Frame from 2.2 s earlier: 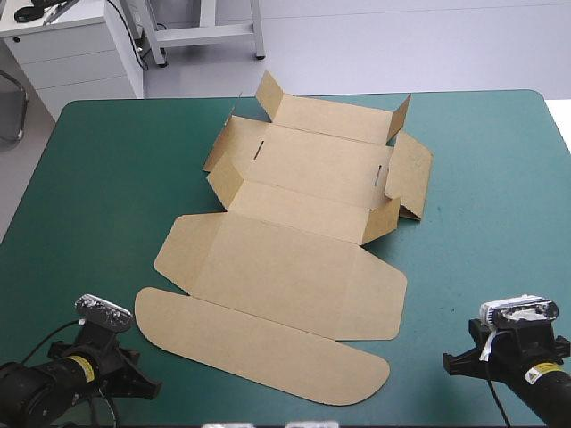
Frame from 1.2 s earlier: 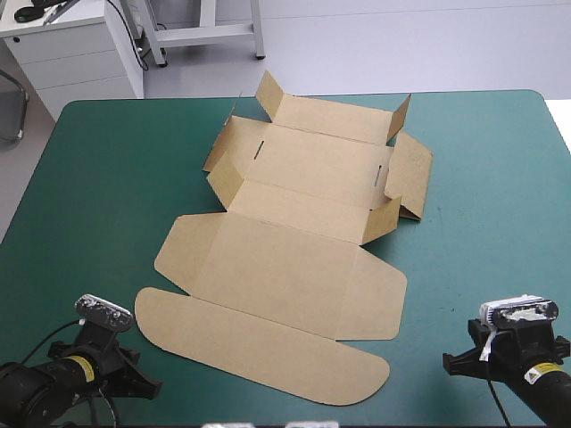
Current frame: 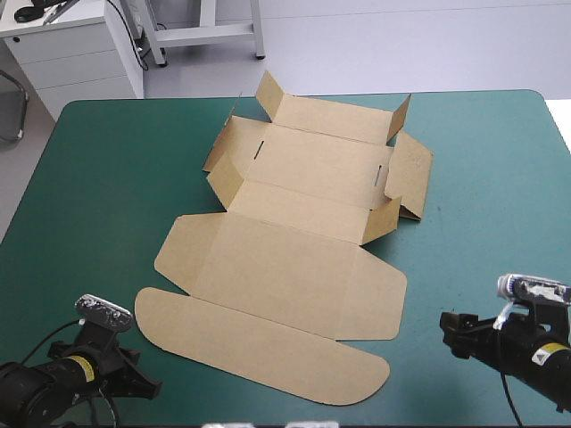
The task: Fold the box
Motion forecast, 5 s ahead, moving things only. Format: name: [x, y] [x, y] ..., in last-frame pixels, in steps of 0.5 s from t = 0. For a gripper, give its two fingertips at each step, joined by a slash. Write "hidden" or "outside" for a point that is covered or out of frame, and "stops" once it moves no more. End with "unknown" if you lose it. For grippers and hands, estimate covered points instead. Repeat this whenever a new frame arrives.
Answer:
brown cardboard box: [293, 244] [293, 244] [293, 244] [293, 244] [293, 245] [294, 252] [320, 210] [322, 197] [326, 232] [333, 266] [339, 287]
left gripper: [139, 353]/[134, 356] [139, 353]/[134, 356] [139, 353]/[134, 356] [139, 353]/[134, 356] [139, 353]/[134, 356] [139, 352]/[134, 355] [133, 309]/[127, 308] [130, 297]/[124, 295] [130, 295]/[125, 293] stops
right gripper: [440, 322]/[443, 313] [409, 263]/[411, 255] [397, 217]/[388, 211] [393, 214]/[375, 207] [383, 218]/[364, 215] [379, 214]/[372, 213] [387, 156]/[381, 154] [379, 124]/[374, 125] [361, 134]/[359, 139] [340, 155]/[339, 161] [329, 168]/[322, 176]

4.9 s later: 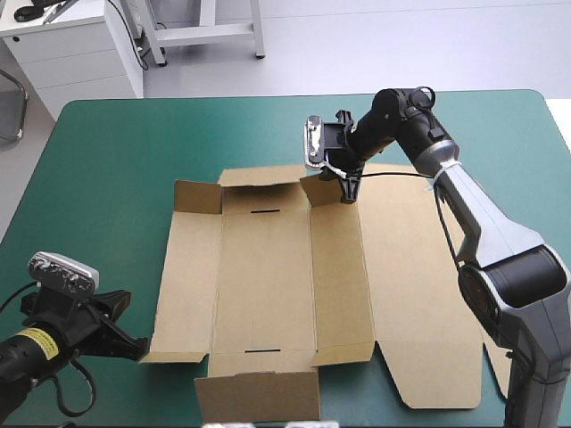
left gripper: [131, 292]/[126, 291] [131, 292]/[126, 291] [132, 269]/[126, 267] [133, 245]/[127, 243] [141, 218]/[136, 216] [146, 204]/[143, 200] [130, 208]/[128, 205] [122, 218]/[118, 221] [149, 246]/[139, 252] [181, 279]/[167, 281] [201, 290]/[182, 293]
right gripper: [325, 171]/[323, 177] [340, 158]/[321, 173] [398, 153]/[392, 159] [457, 148]/[463, 144] [483, 181]/[500, 170] [461, 270]/[474, 261] [459, 301]/[463, 296] stops

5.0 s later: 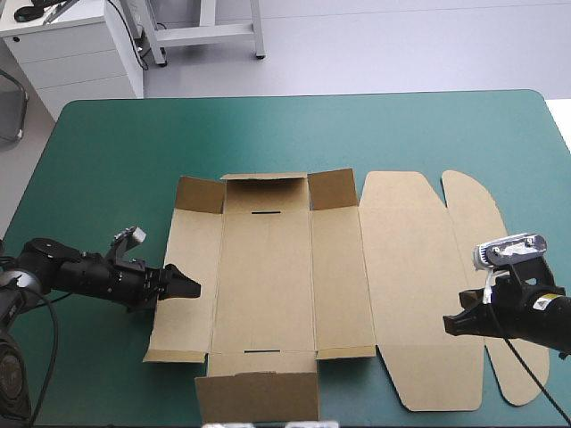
brown cardboard box: [340, 288] [341, 288] [341, 288] [340, 287] [337, 284] [311, 259] [332, 272] [315, 278] [318, 275] [314, 289] [306, 302]
left gripper: [201, 290]/[182, 292] [214, 294]/[191, 296] [211, 297]/[192, 299] [200, 302]/[193, 302] [196, 290]/[190, 290] [167, 225]/[163, 221] [199, 174]/[194, 169] [229, 152]/[228, 147] [244, 149]/[243, 144] [260, 168]/[259, 162] [260, 190]/[260, 185]
right gripper: [459, 298]/[464, 292] [459, 298]/[464, 292] [459, 298]/[464, 292] [459, 298]/[464, 292] [459, 298]/[464, 292] [459, 297]/[464, 292] [460, 295]/[465, 290] [463, 283]/[468, 278] [465, 276]/[469, 271] stops

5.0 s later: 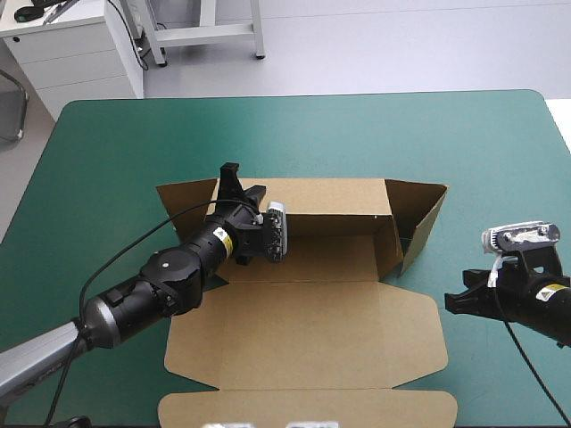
brown cardboard box: [306, 302] [306, 302] [306, 300] [306, 300] [306, 300] [306, 300] [305, 300] [301, 303] [296, 304] stops
right gripper: [463, 276]/[467, 270] [459, 269]/[463, 263] [448, 225]/[451, 218] [441, 157]/[443, 148] [413, 142]/[413, 134] [405, 170]/[405, 163] [405, 187]/[404, 180] [398, 224]/[397, 217] [386, 245]/[384, 238] [367, 253]/[365, 246] [357, 235]/[364, 229]

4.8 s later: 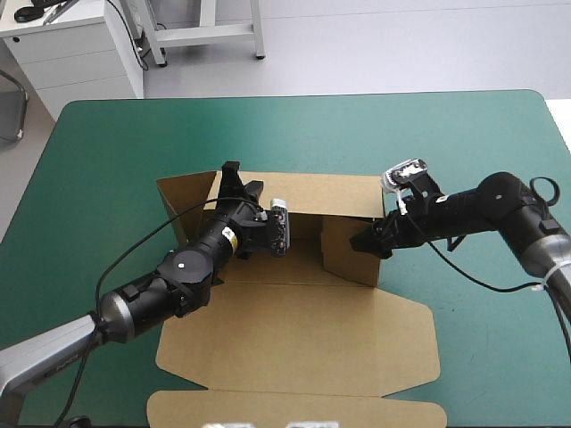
brown cardboard box: [293, 305] [294, 301] [294, 300] [316, 300] [338, 293] [348, 288] [351, 287] [351, 288] [347, 290] [346, 291] [345, 286]
left gripper: [259, 186]/[259, 181] [256, 185]/[256, 180] [256, 185]/[256, 180] [286, 197]/[281, 158] [304, 211]/[296, 157] [262, 192]/[245, 143] [183, 166]/[152, 138] [117, 169]/[75, 161] [115, 199]/[72, 192] [114, 202]/[72, 195] [113, 204]/[72, 196]
right gripper: [352, 247]/[350, 240] [363, 222]/[379, 218] [366, 215]/[376, 212] [375, 205]/[381, 202] [390, 194]/[396, 192] [399, 191]/[406, 188] [401, 191]/[408, 188] [401, 191]/[408, 188] [410, 187]/[416, 184] [400, 183]/[406, 181] [385, 170]/[392, 168]

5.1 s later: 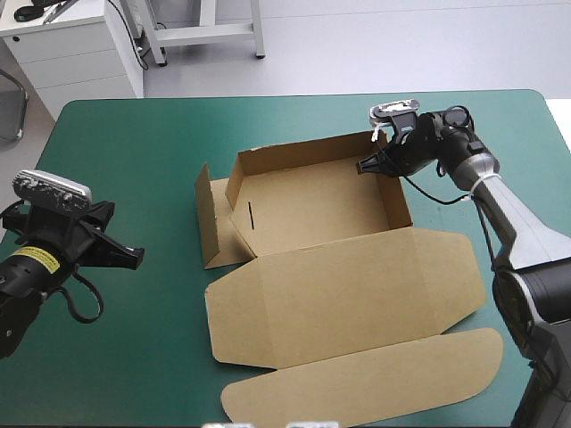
brown cardboard box: [344, 284] [338, 285] [338, 285] [338, 285] [339, 285] [356, 282] [393, 231] [386, 229] [374, 232] [364, 234] [356, 235]
left gripper: [113, 204]/[71, 196] [113, 201]/[71, 193] [113, 201]/[71, 193] [113, 201]/[71, 193] [114, 204]/[72, 196] [115, 200]/[75, 192] [140, 204]/[129, 201] [169, 203]/[163, 200] [198, 201]/[195, 197] [215, 198]/[214, 192] [220, 191]/[218, 185]
right gripper: [382, 168]/[389, 166] [376, 178]/[397, 172] [375, 156]/[399, 151] [369, 175]/[393, 171] [379, 184]/[394, 181] [395, 177]/[402, 174] [465, 118]/[472, 116] [465, 112]/[472, 110] [457, 112]/[464, 110] [444, 113]/[451, 110] [426, 113]/[433, 111]

